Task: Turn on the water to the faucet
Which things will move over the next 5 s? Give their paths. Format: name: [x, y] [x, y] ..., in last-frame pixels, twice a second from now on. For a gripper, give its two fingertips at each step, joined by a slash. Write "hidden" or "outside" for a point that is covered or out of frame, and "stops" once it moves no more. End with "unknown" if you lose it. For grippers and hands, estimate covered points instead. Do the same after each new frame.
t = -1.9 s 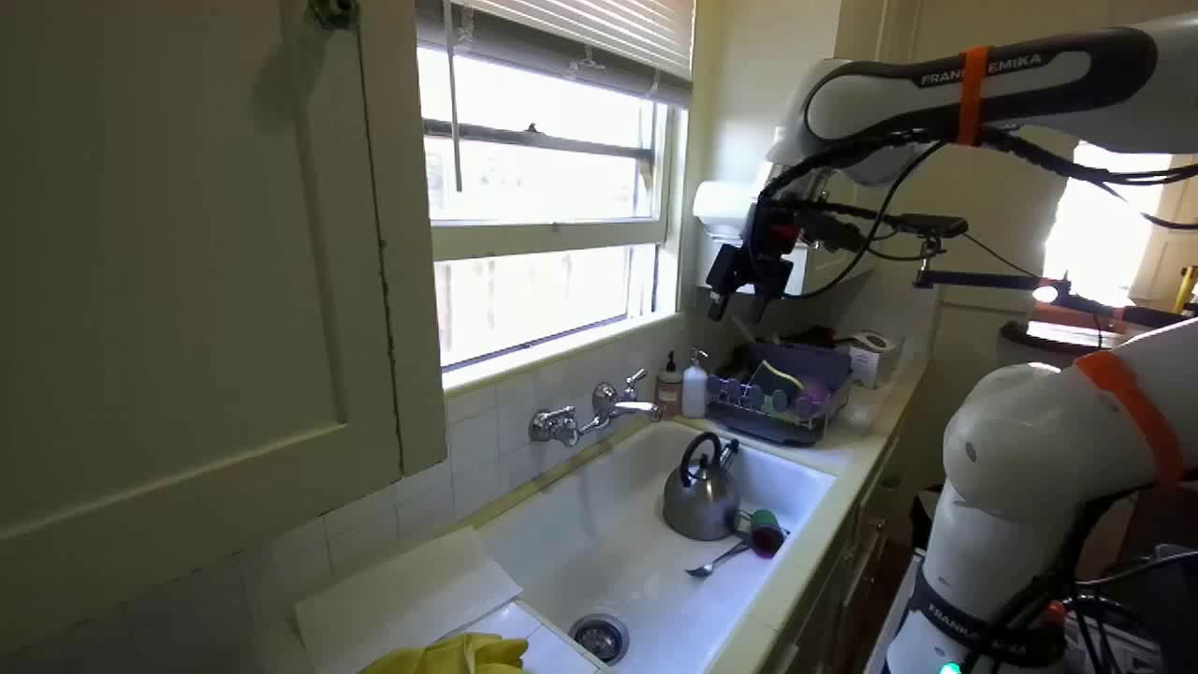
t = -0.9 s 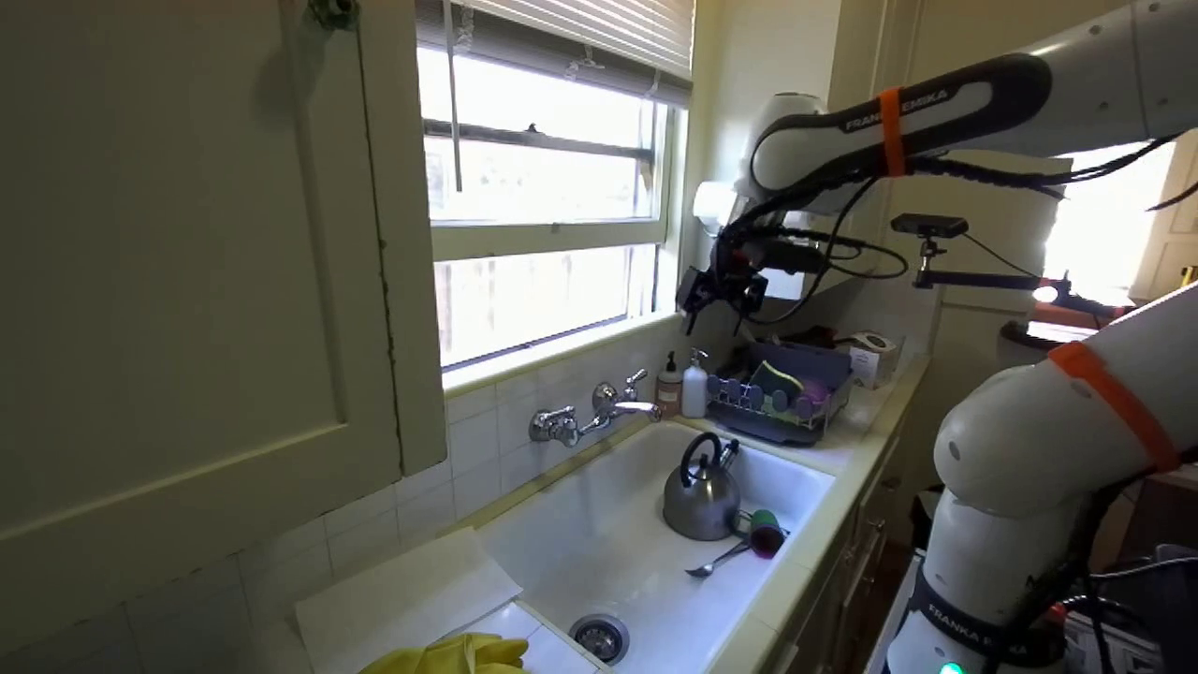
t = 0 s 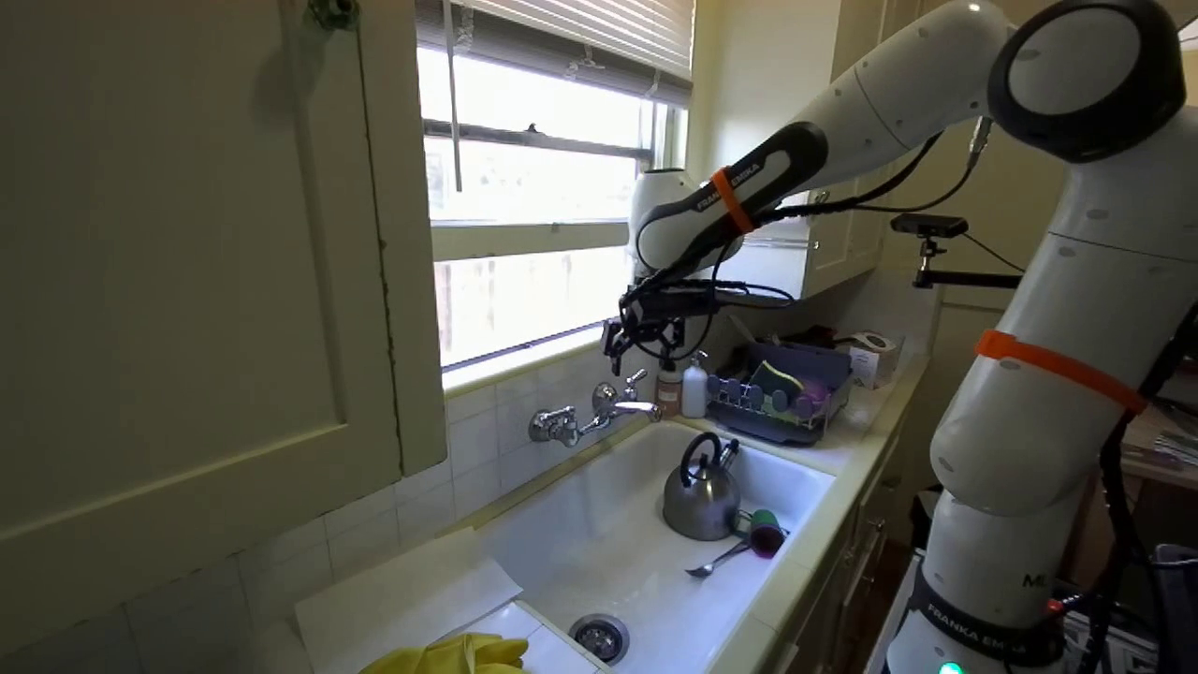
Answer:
gripper: [662, 368]/[619, 374] [634, 388]/[589, 387] [605, 406]/[561, 399] [588, 416]/[545, 406] [589, 422]/[547, 413] [597, 419]/[553, 415] [589, 417]/[546, 409] [591, 422]/[548, 415] stops

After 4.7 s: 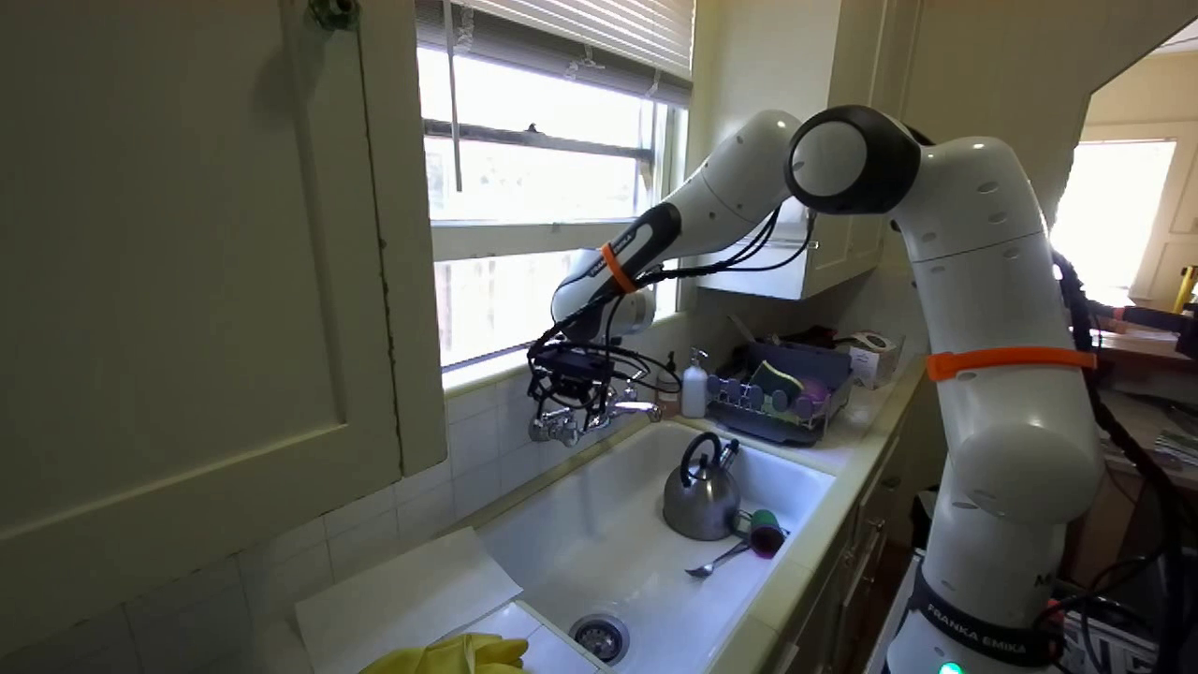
gripper: [584, 429]/[542, 418] [587, 426]/[544, 420] [592, 423]/[548, 422] [602, 427]/[559, 430] [614, 430]/[571, 435] [614, 428]/[571, 433] [615, 414]/[571, 417] [628, 381]/[586, 384] [661, 360]/[628, 367] [677, 357]/[648, 366] [674, 354]/[648, 364]

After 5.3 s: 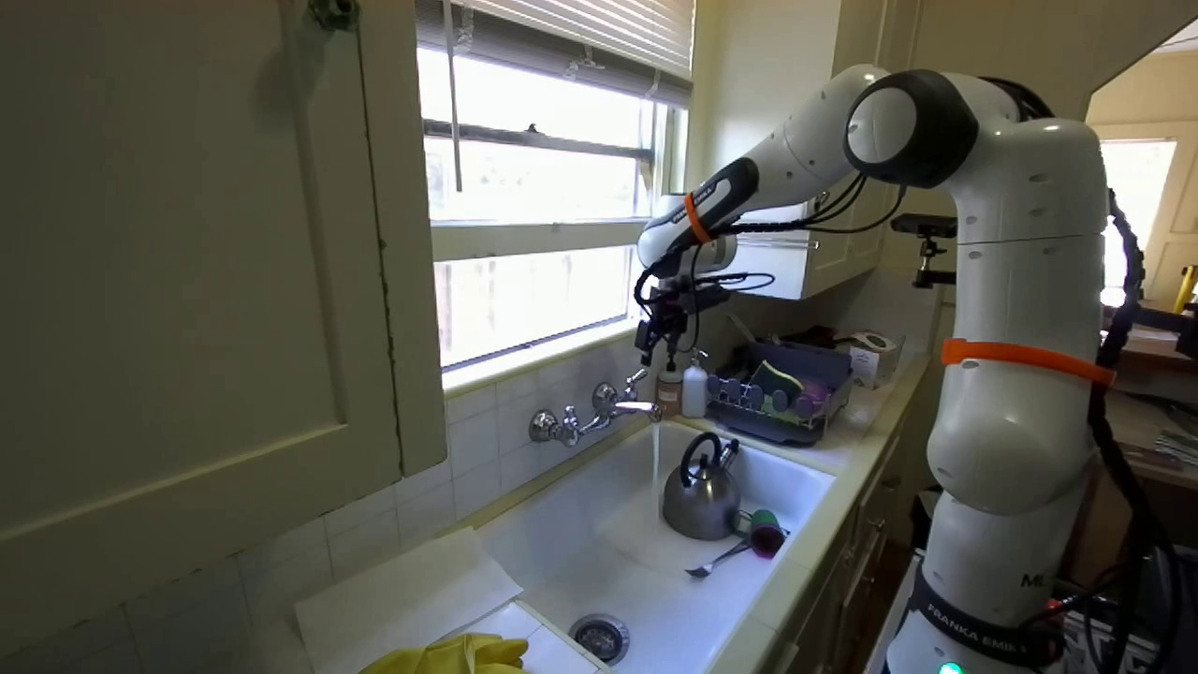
gripper: [671, 354]/[648, 365] [656, 350]/[642, 364] [640, 357]/[632, 373] [635, 367]/[632, 383] [634, 374]/[633, 390] [635, 376]/[633, 392] [644, 379]/[638, 395] [648, 380]/[635, 394] [649, 381]/[633, 393] [649, 379]/[633, 392] [655, 357]/[637, 369]

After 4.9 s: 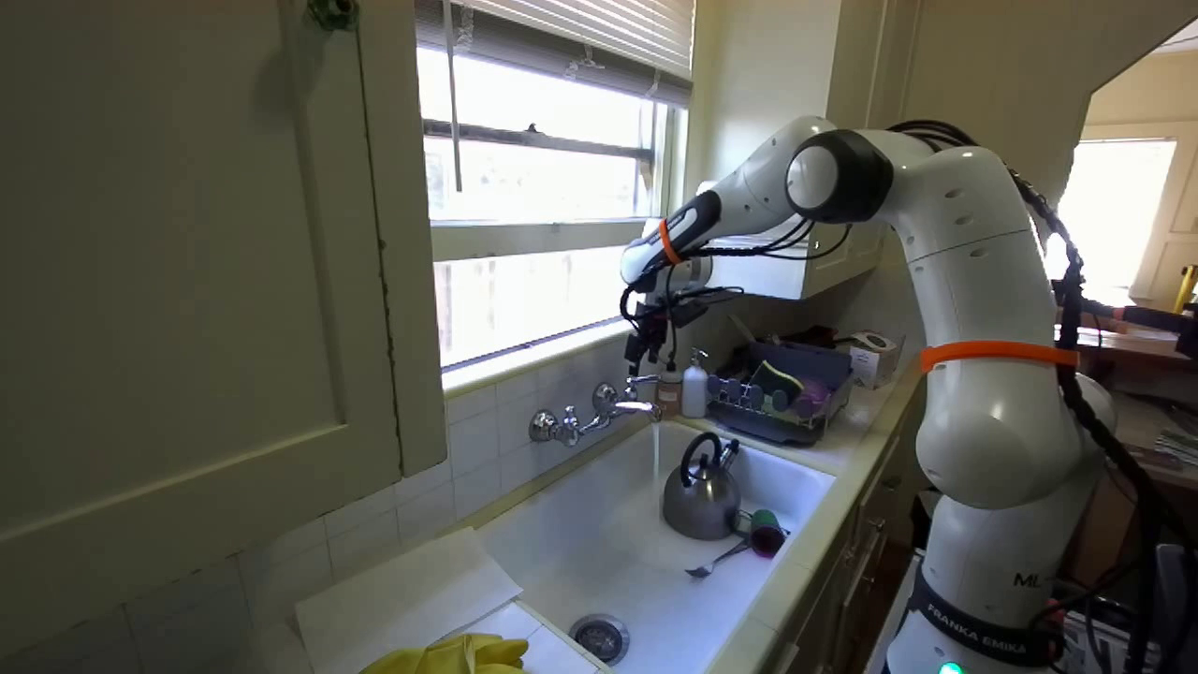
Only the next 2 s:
gripper: [653, 363]/[636, 376] [663, 342]/[642, 354] [672, 339]/[648, 351] [685, 339]/[659, 350] [688, 340]/[662, 351]

